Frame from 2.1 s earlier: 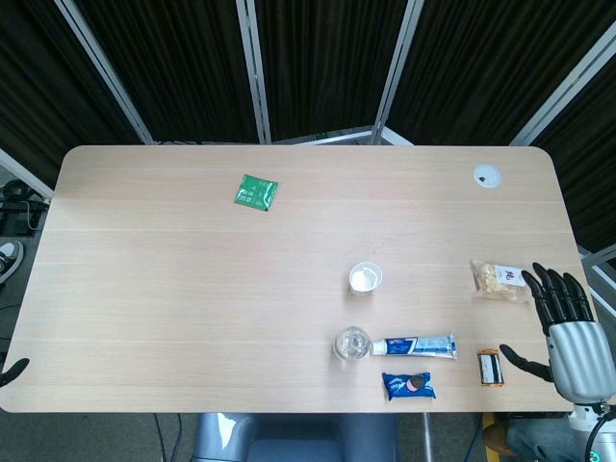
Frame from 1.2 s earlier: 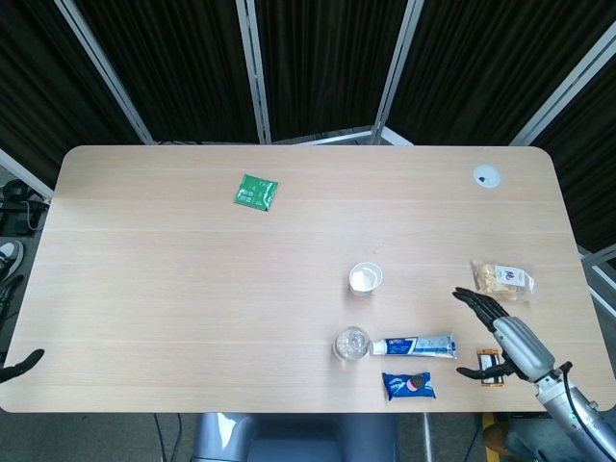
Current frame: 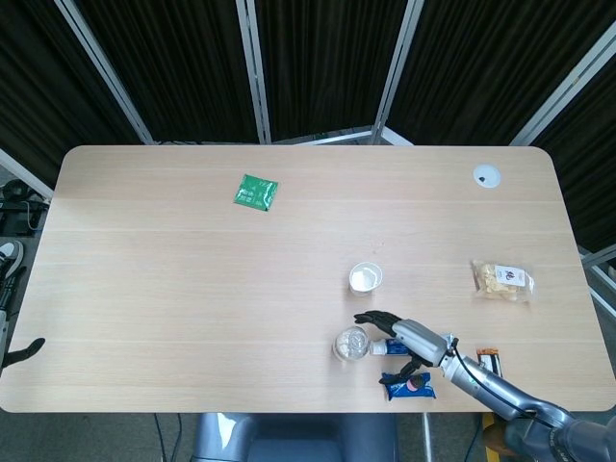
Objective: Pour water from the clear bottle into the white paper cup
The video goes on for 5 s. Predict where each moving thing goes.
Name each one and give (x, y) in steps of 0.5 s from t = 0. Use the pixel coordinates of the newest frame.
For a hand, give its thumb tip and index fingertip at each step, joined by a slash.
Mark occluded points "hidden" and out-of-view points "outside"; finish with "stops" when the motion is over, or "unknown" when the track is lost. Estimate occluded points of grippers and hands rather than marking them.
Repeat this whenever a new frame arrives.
clear plastic water bottle: (352, 344) (352, 344) (352, 344) (357, 343) (398, 312) (436, 283) (441, 277) (434, 270) (427, 261) (426, 251) (431, 246)
right robot hand: (379, 381)/(354, 321) (362, 377)/(339, 322) (352, 369)/(337, 329) (348, 366)/(339, 336) (381, 333)/(377, 304) (418, 301)/(419, 272) (430, 293)/(429, 264) (431, 285)/(426, 255) (429, 278)/(423, 248) (428, 267)/(422, 238) (429, 264)/(423, 233)

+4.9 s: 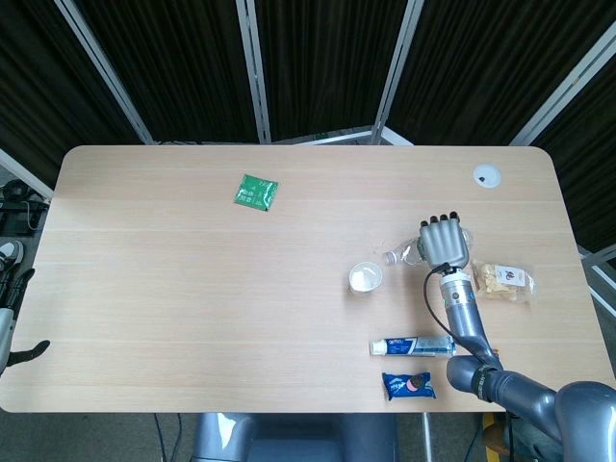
clear plastic water bottle: (430, 246) (432, 244) (429, 243) (426, 243) (426, 244) (419, 245) (412, 246) (418, 243) (424, 244) (423, 248) (421, 249)
right robot hand: (429, 264)/(423, 234) (428, 264)/(423, 231) (423, 264)/(418, 229) (420, 265)/(414, 228) (420, 266)/(414, 229) (417, 266)/(413, 230) (408, 263)/(410, 230) (402, 259)/(413, 226) (407, 256)/(424, 224) (407, 259)/(419, 223) (409, 267)/(423, 214)

